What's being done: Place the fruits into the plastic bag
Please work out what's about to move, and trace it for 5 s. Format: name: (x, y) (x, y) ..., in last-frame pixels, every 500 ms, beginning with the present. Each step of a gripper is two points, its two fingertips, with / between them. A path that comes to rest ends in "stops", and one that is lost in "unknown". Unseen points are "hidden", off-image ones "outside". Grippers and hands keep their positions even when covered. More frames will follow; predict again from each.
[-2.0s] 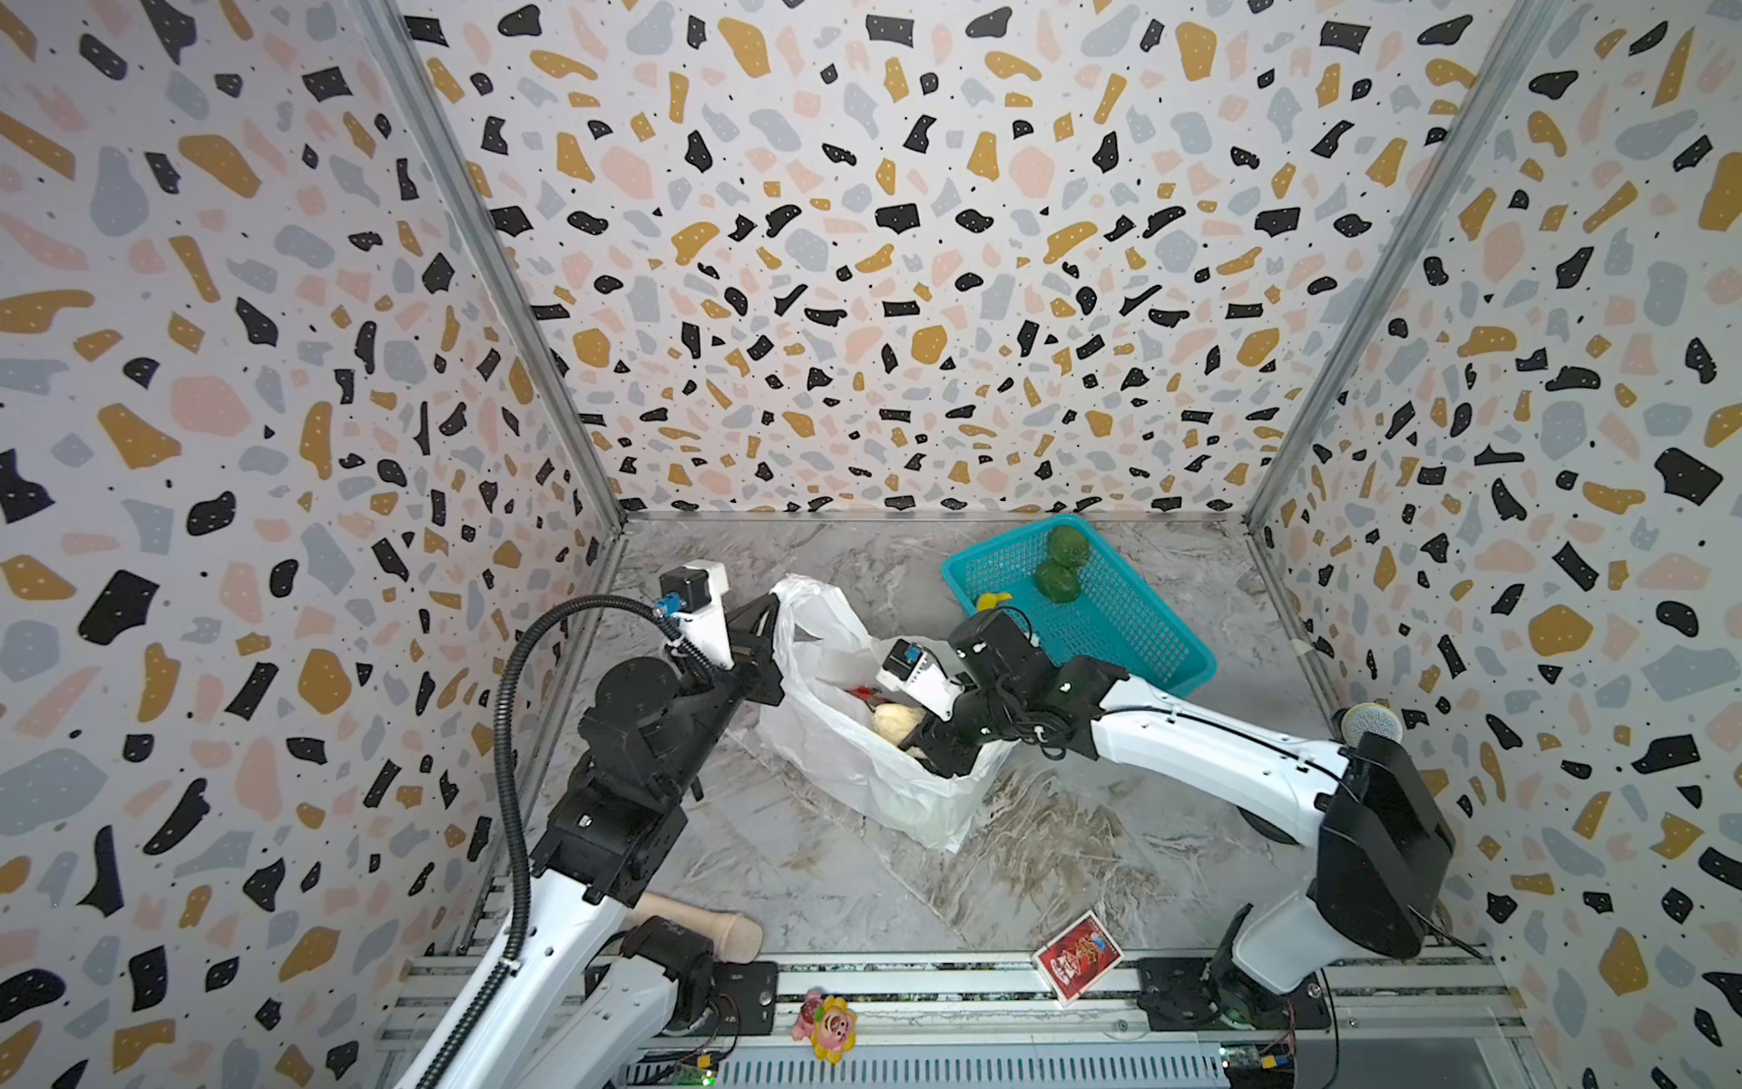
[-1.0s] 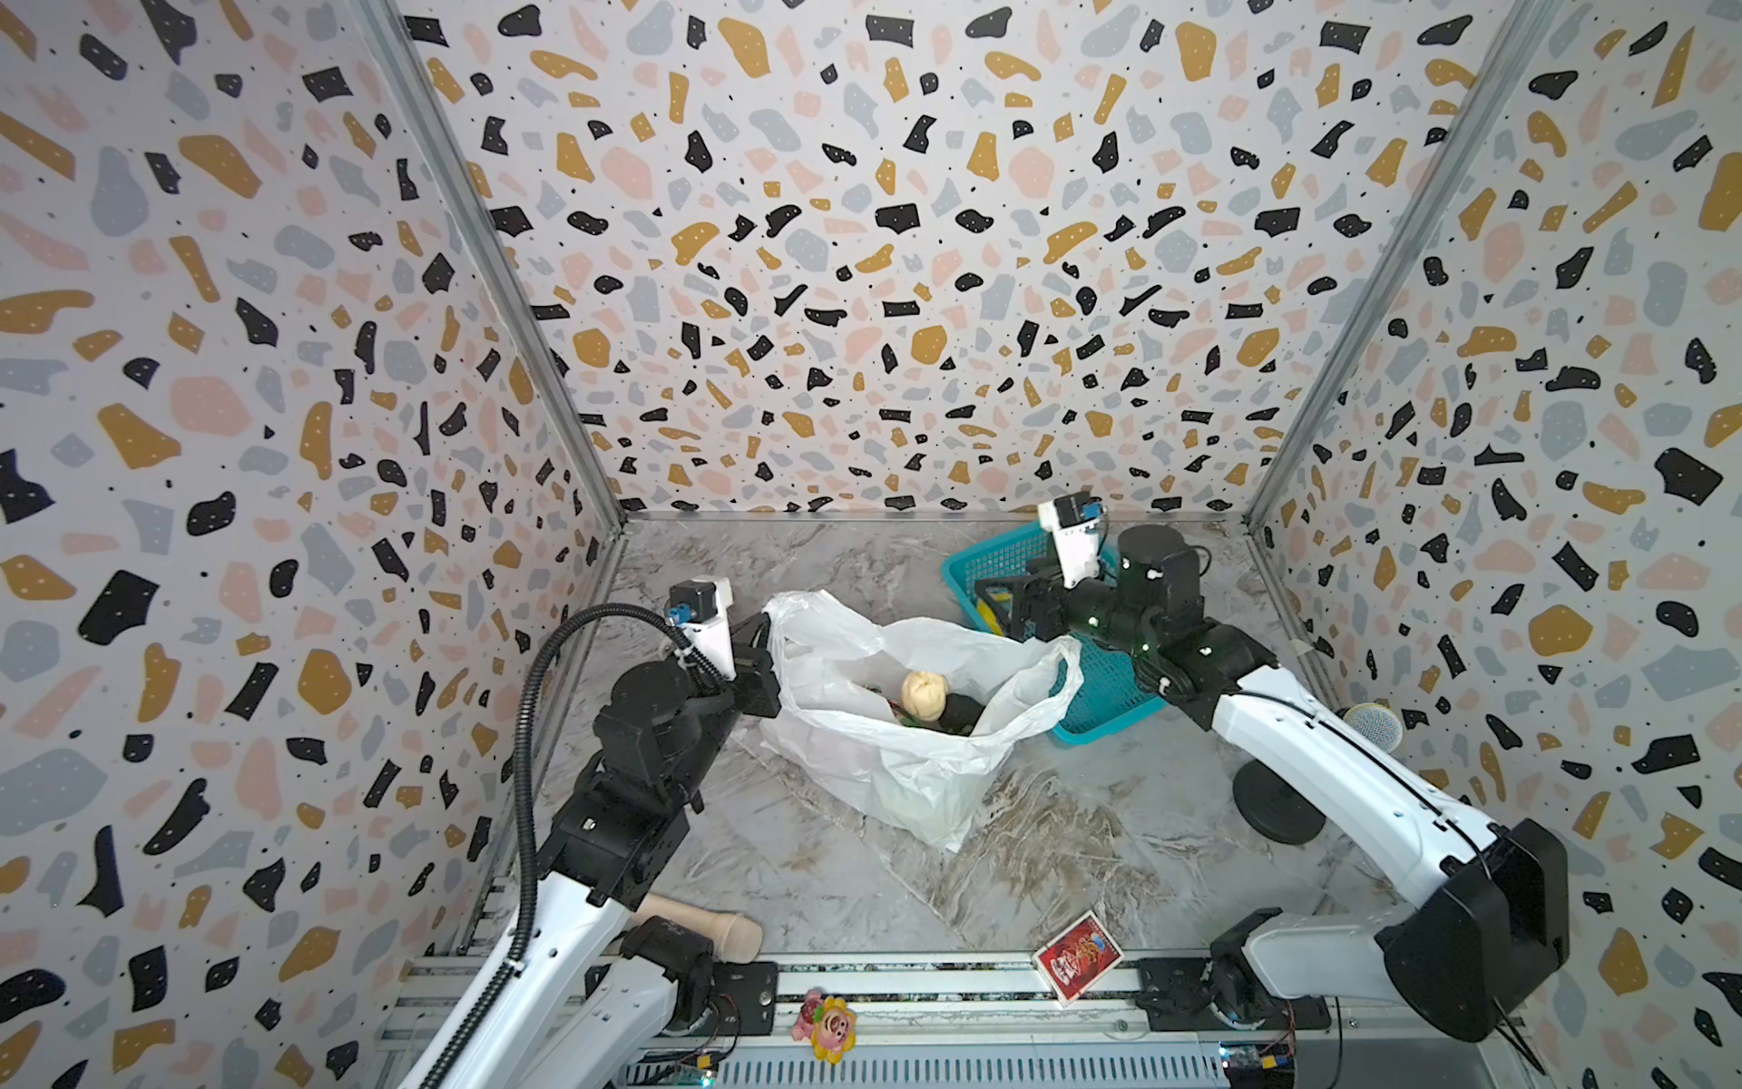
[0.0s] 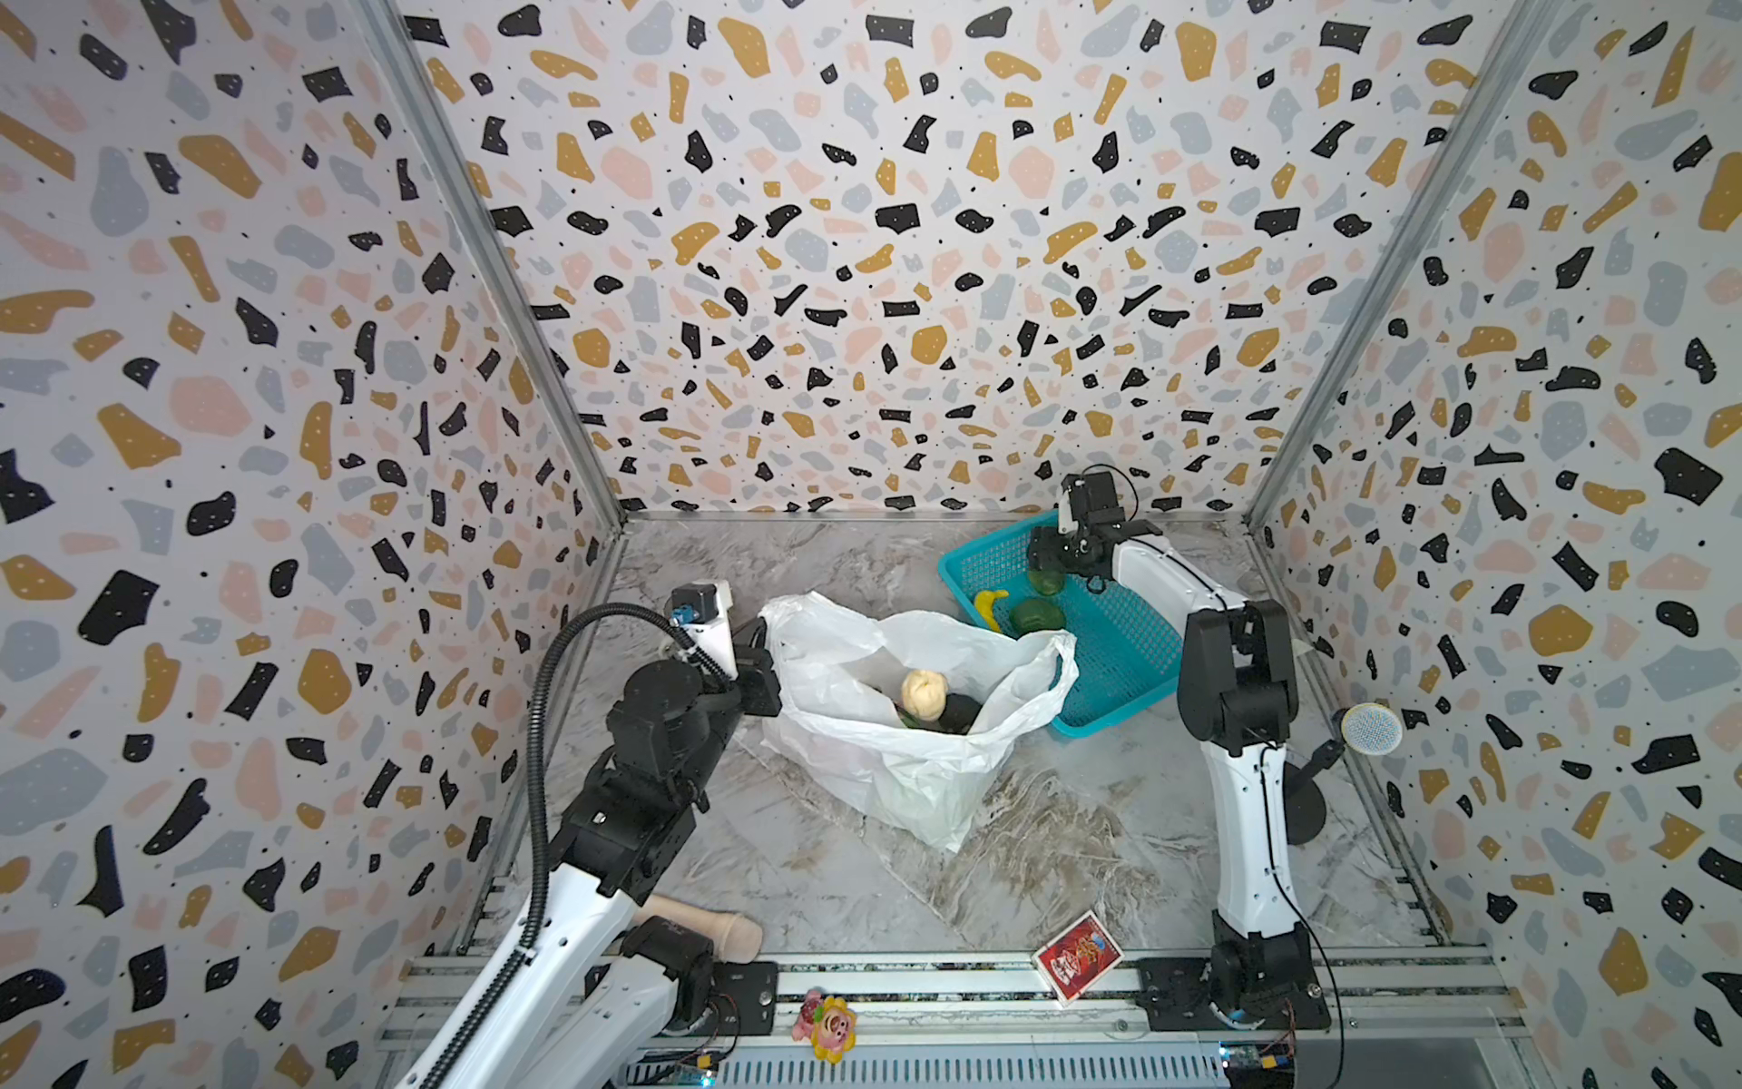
green fruit: (1048, 569) (1038, 577) (1039, 585) (1033, 561) (920, 688) (928, 717) (942, 716) (942, 716) (942, 716) (942, 716) hidden
green fruit: (1037, 618) (1035, 622) (1033, 627) (1032, 629) (1038, 633) hidden hidden hidden (1042, 626) (1040, 551) (887, 687)
robot's right gripper: (1027, 551)/(1066, 555) (1015, 579)/(1056, 581) (1022, 574)/(1038, 576) (1015, 525)/(1035, 524) (883, 713)/(898, 699) (910, 650)/(945, 624) (957, 586)/(995, 572) (1028, 602)/(1068, 619) (1025, 634)/(1044, 639) (1022, 555)/(1044, 557) (879, 706)/(893, 687)

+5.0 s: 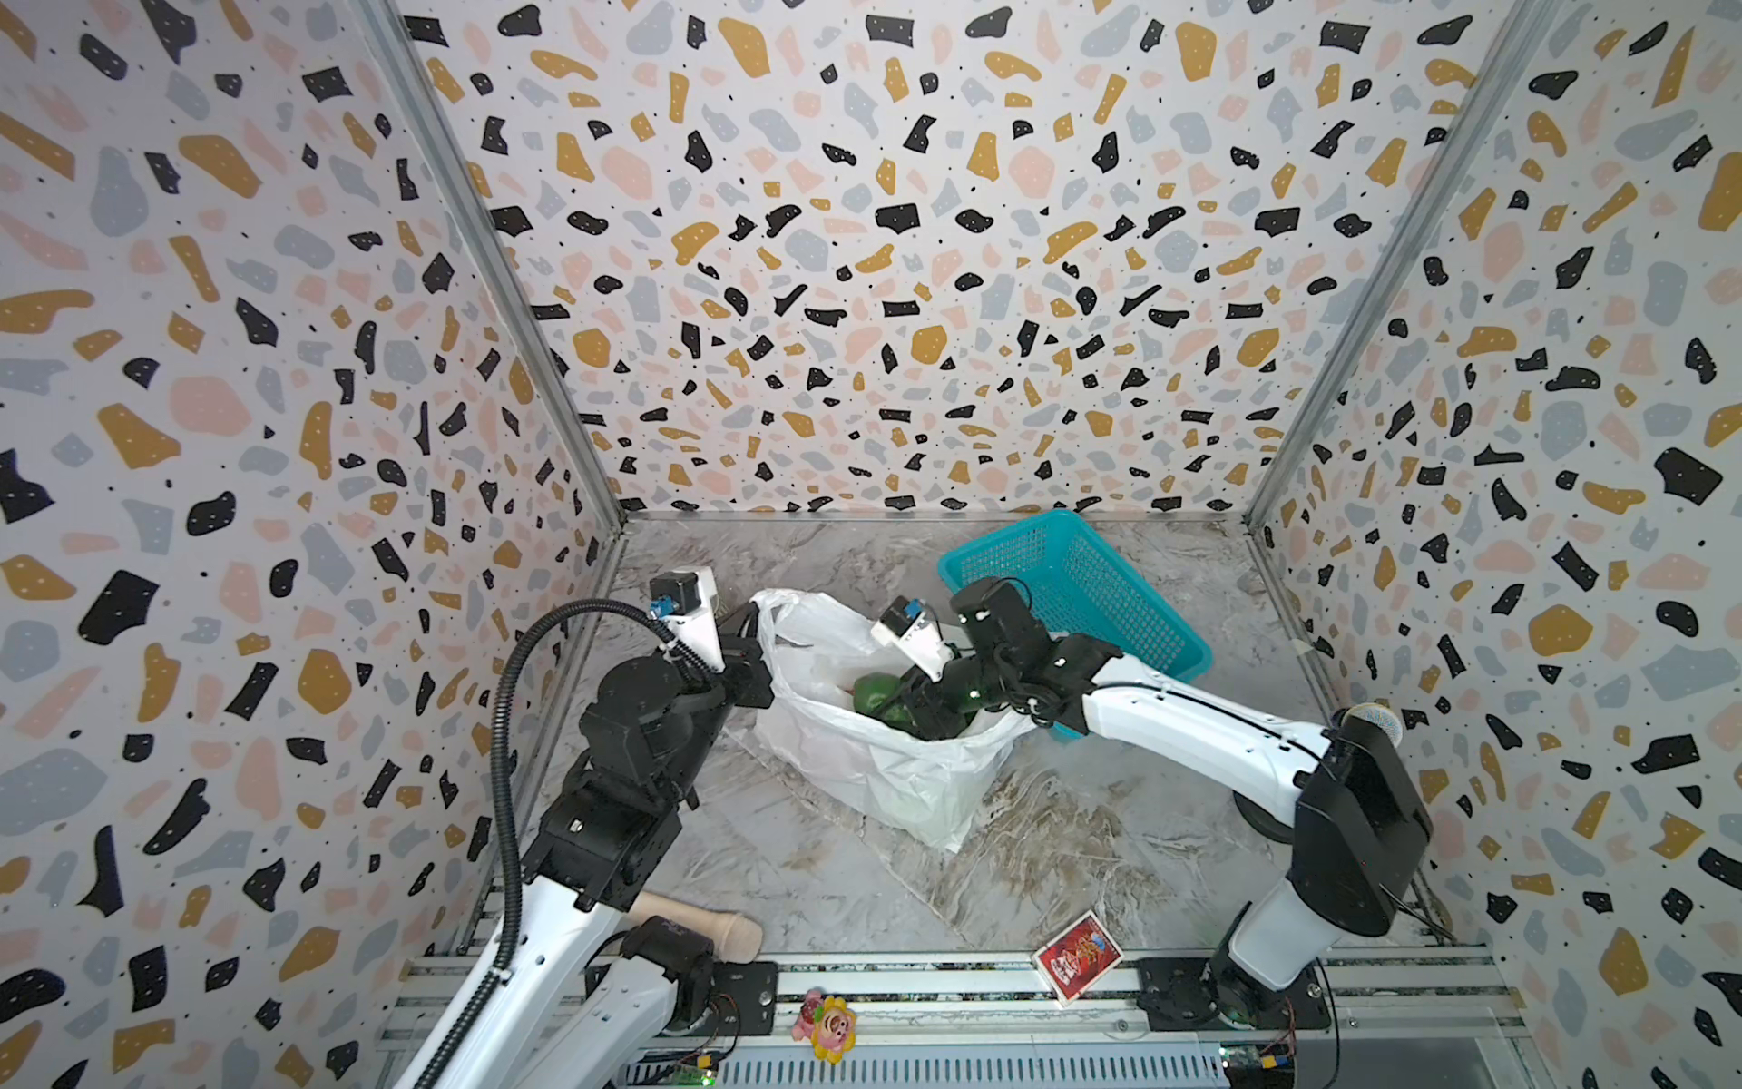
yellow banana: hidden hidden (991, 610) hidden hidden (1053, 604) (920, 596) (880, 703) (901, 738) hidden (896, 741)
pale round fruit: hidden (901, 705) (915, 696) (917, 694) (917, 694) (917, 694) (920, 692) hidden (931, 681) hidden hidden
red fruit: hidden (855, 708) (864, 708) (866, 708) (866, 708) (866, 708) (866, 713) (859, 713) (871, 713) hidden (893, 721)
robot's left gripper: (756, 607)/(756, 607) (708, 597)/(708, 597) (704, 597)/(704, 597) (704, 600)/(704, 600) (706, 605)/(706, 605) (711, 605)/(711, 605) (723, 606)/(723, 606) (726, 605)/(726, 605) (823, 578)/(823, 578) (974, 601)/(1004, 612) (684, 538)/(778, 523)
robot's right gripper: (874, 718)/(888, 699) (875, 697)/(907, 656) (1011, 507)/(1060, 497) (988, 600)/(1026, 606) (976, 629)/(993, 628) (1032, 597)/(1042, 598) (911, 620)/(918, 611) (864, 722)/(892, 688) (1009, 564)/(1050, 546) (1095, 564)/(1138, 569) (1110, 577)/(1159, 586)

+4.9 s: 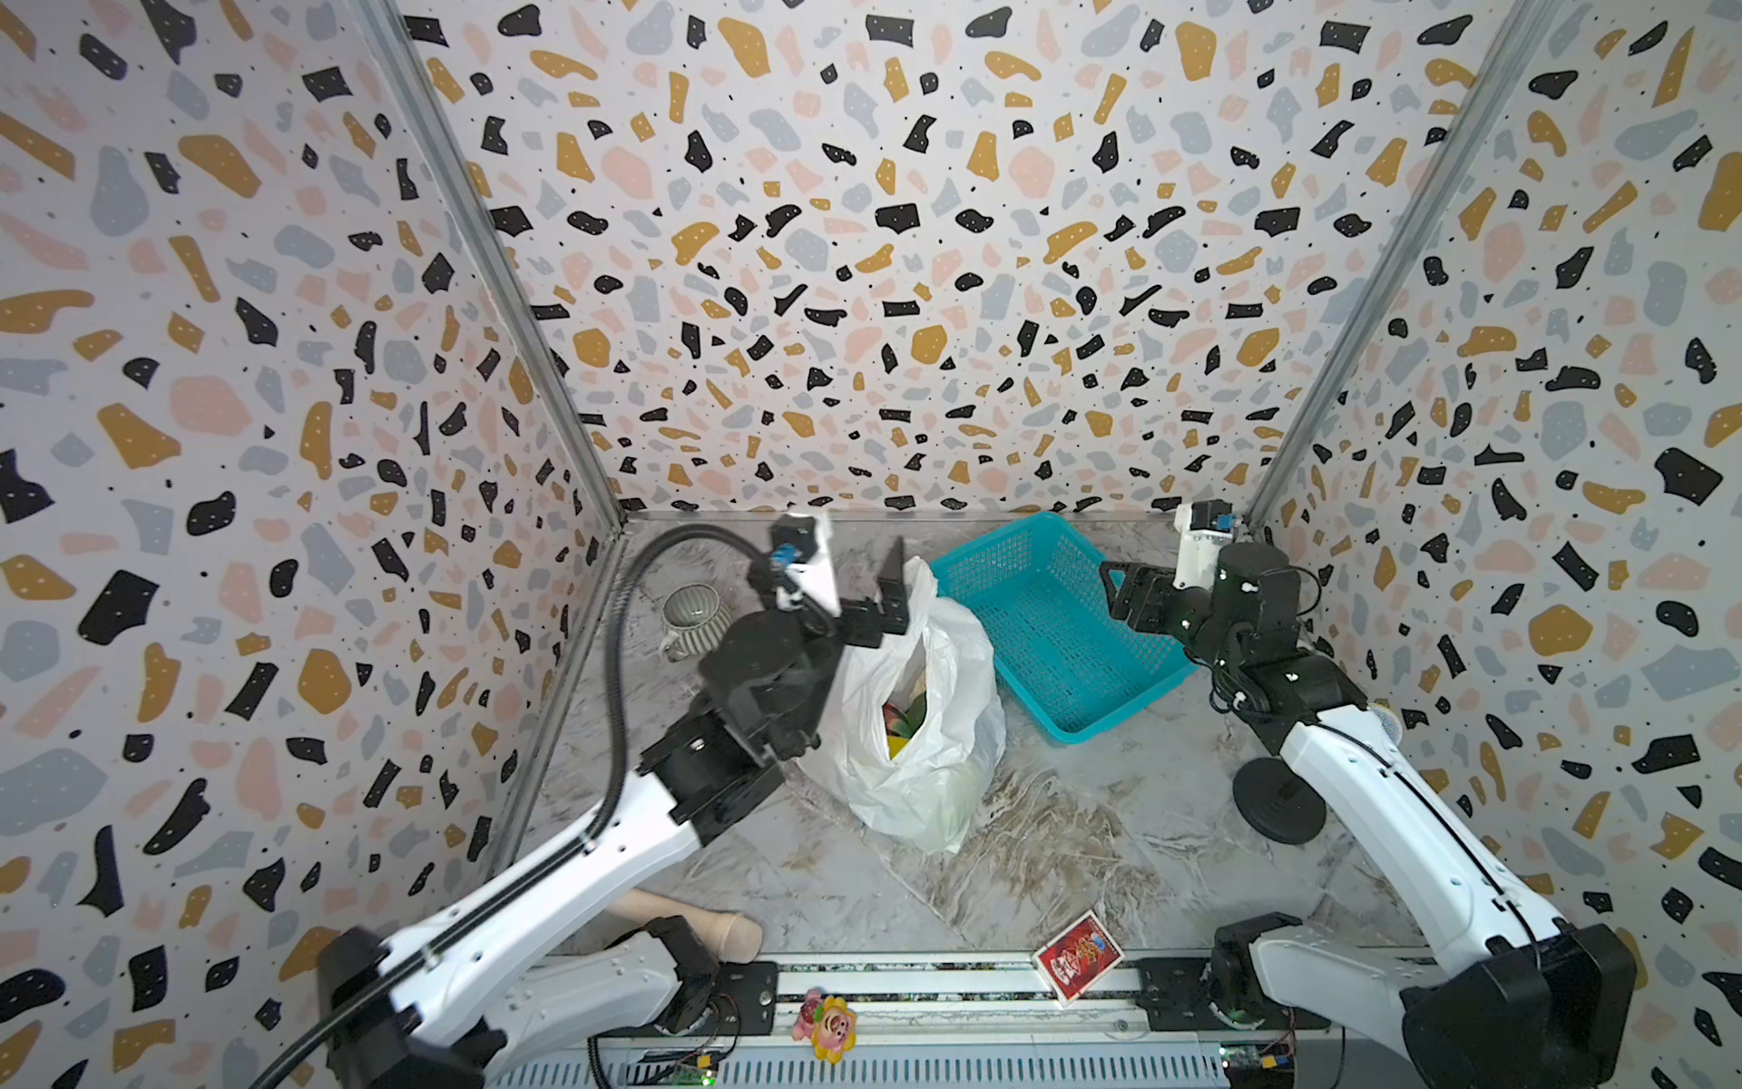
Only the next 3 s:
robot's left gripper: (808, 530)/(897, 539) (614, 695)/(688, 661) (619, 706)/(686, 676) (635, 704)/(704, 681) (642, 689)/(713, 668) stops
robot's right gripper: (1104, 566)/(1149, 573) (1119, 669)/(1188, 677) (1157, 646)/(1227, 663) (1168, 653)/(1238, 671) (1161, 654)/(1231, 665) (1145, 650)/(1212, 653) (1144, 649)/(1210, 651)

